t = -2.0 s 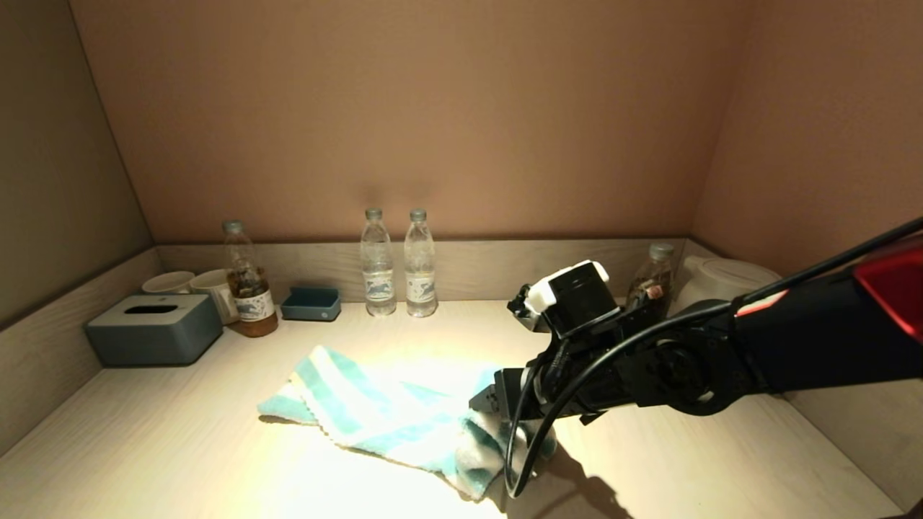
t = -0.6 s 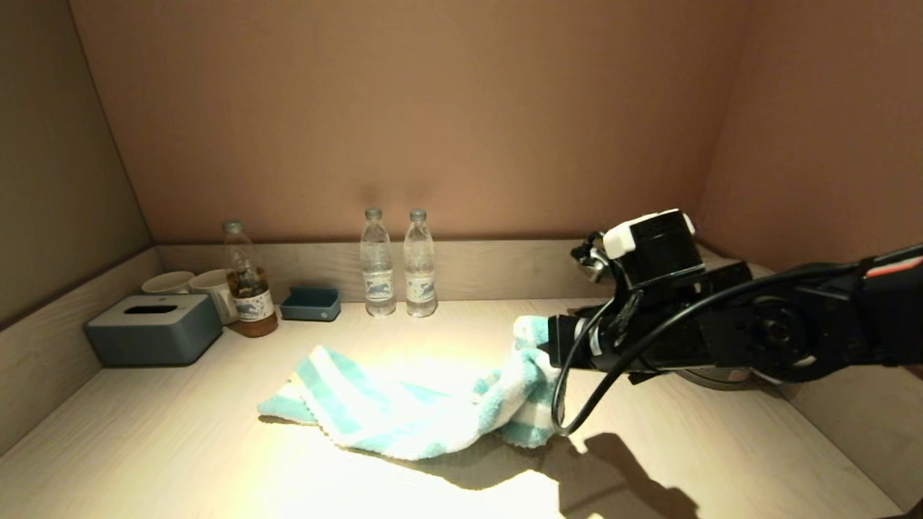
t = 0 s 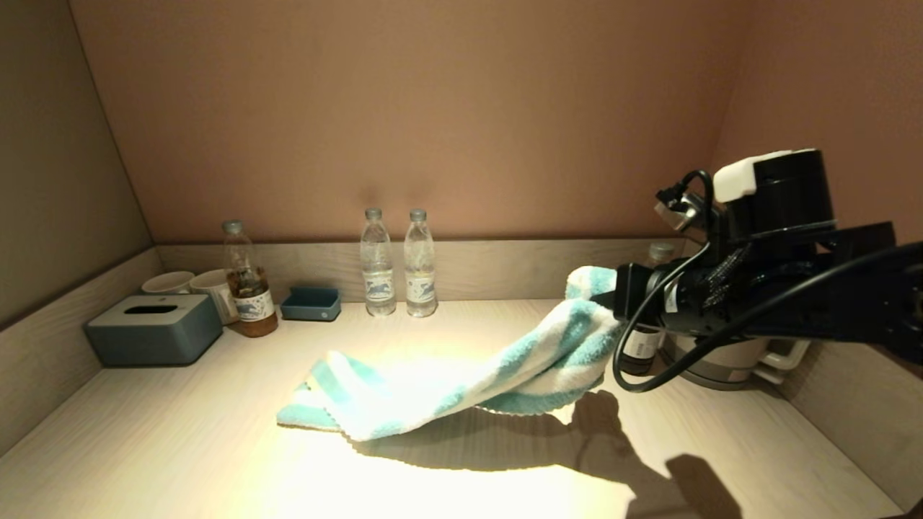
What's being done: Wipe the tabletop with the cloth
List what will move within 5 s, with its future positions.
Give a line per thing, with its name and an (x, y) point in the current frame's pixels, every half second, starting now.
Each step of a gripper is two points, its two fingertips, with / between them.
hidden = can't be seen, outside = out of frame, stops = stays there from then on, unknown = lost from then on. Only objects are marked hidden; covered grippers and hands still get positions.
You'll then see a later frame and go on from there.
teal and white striped cloth: (469, 372) (531, 345) (606, 332) (623, 363) (586, 416) (554, 440) (540, 451) (526, 462) (526, 464) (522, 461) (524, 449)
robot's right gripper: (585, 296)/(587, 297) (635, 262)/(637, 262) (700, 210)/(702, 211) (728, 212)/(730, 213) (641, 297)/(642, 297) (593, 335)/(595, 336) (567, 366)/(569, 366) (528, 432)/(530, 432) (509, 469)/(510, 468) (501, 458)/(502, 457) (480, 432)/(481, 432)

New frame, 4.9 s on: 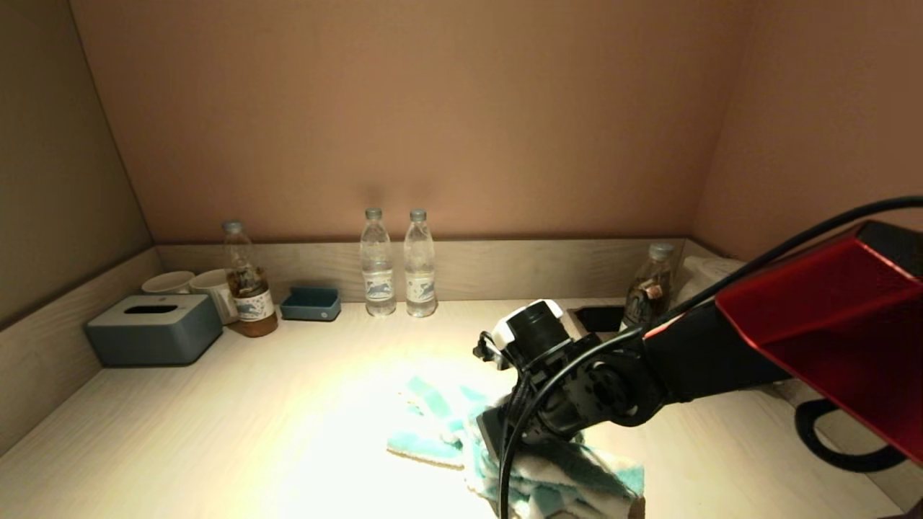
teal and white striped cloth: (522, 456) (530, 431) (555, 421) (565, 432) (560, 444) (546, 447) (546, 442) (548, 436) (596, 438) (633, 441) (647, 436)
robot's right gripper: (481, 433)/(482, 432) (505, 388)/(506, 388) (551, 382)/(553, 382) (583, 404)/(584, 404) (558, 440)/(559, 440) (487, 420)/(489, 419) (466, 407)/(468, 407) (503, 405)/(504, 404) (559, 408)/(560, 408) (601, 401)/(602, 401) (618, 389)/(619, 389)

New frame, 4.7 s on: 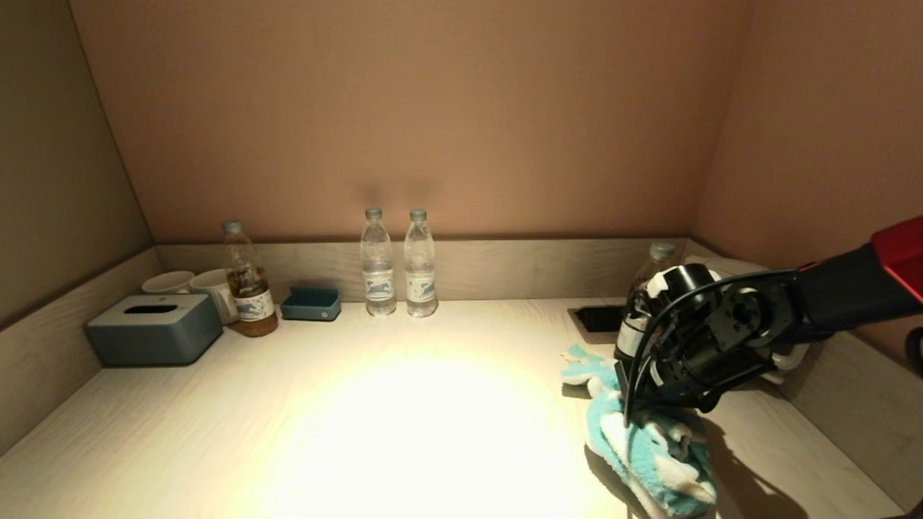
teal and white striped cloth: (646, 441) (648, 432) (650, 423) (657, 419) (664, 415) (672, 416) (679, 428) (674, 425) (671, 424) (671, 421) (673, 414)
robot's right gripper: (613, 396)/(614, 396) (625, 376)/(626, 376) (633, 371)/(635, 372) (647, 371)/(648, 372) (668, 367)/(669, 368) (671, 367)/(672, 367) (682, 435)/(684, 435) (671, 420)/(672, 420) (671, 397)/(672, 397) (673, 345)/(674, 344) (689, 350)/(690, 349)

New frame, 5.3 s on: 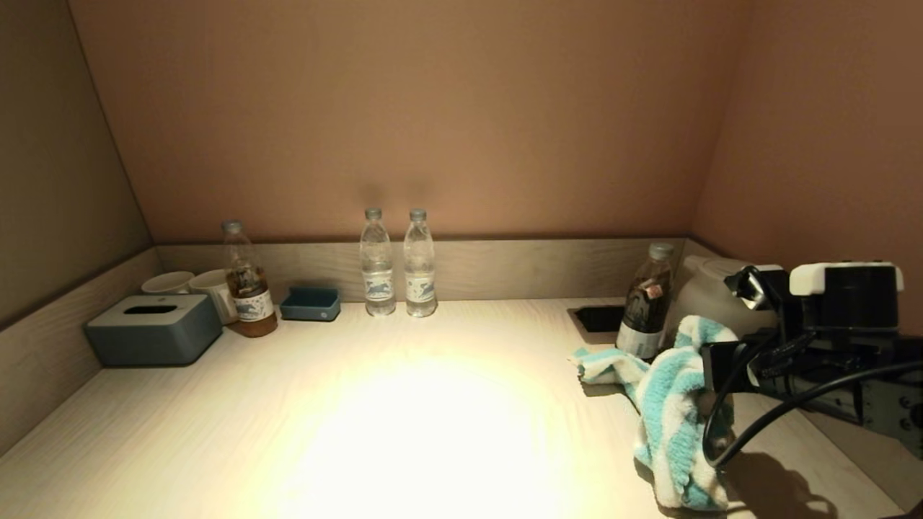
teal and white striped cloth: (674, 411) (672, 406) (669, 399) (669, 402) (669, 406) (669, 413) (671, 418) (675, 412) (694, 402) (735, 387) (775, 372)
robot's right gripper: (695, 346)/(697, 346) (688, 340)/(689, 340) (685, 330)/(686, 330) (680, 340)/(682, 340) (676, 351)/(677, 351) (672, 366)/(673, 366) (678, 368)/(679, 368) (684, 363)/(685, 363) (715, 291)/(717, 291) (769, 233)/(771, 233) (831, 253)/(833, 253)

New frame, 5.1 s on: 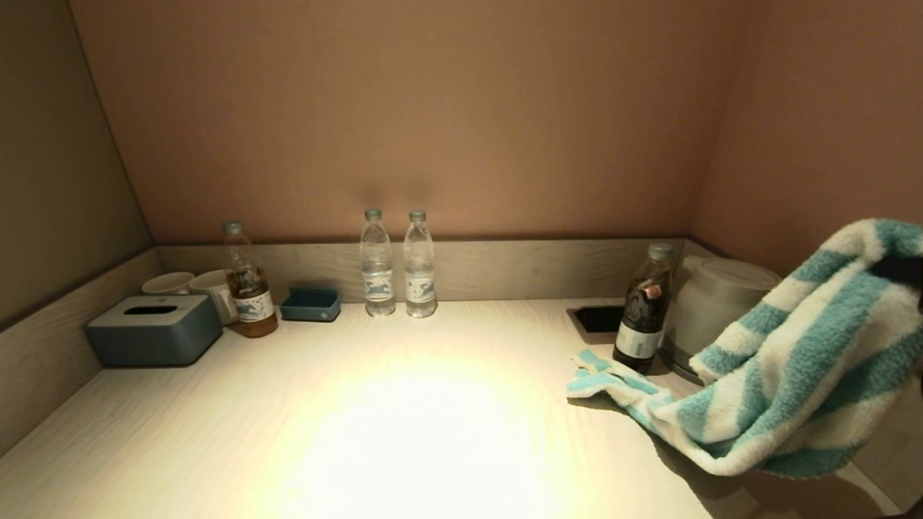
teal and white striped cloth: (786, 368) (800, 374) (798, 356) (800, 338) (800, 321) (800, 352) (796, 386) (787, 404) (777, 415) (768, 421) (763, 424)
robot's right gripper: (859, 259)/(861, 259) (905, 258)/(907, 258) outside outside outside (922, 191)/outside (885, 248)/(888, 248) (855, 283)/(857, 283) (838, 304)/(840, 304) (824, 319)/(826, 320) (812, 325)/(814, 325)

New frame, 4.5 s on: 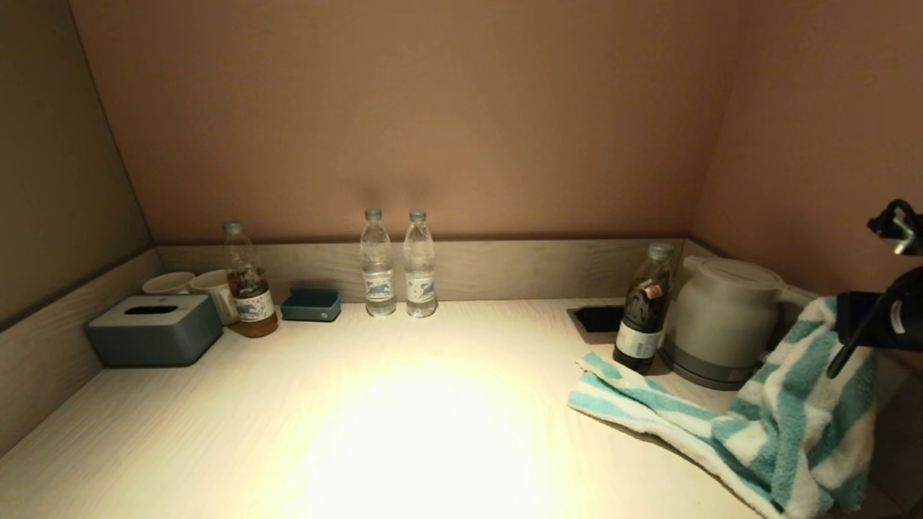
teal and white striped cloth: (769, 421) (763, 424) (757, 426) (752, 428) stops
robot's right gripper: (825, 319)/(827, 319) (814, 324)/(816, 324) (785, 327)/(787, 328) (758, 332)/(807, 333) (773, 303)/(853, 304) (794, 282)/(866, 280) (875, 249)/(876, 249) outside outside outside outside

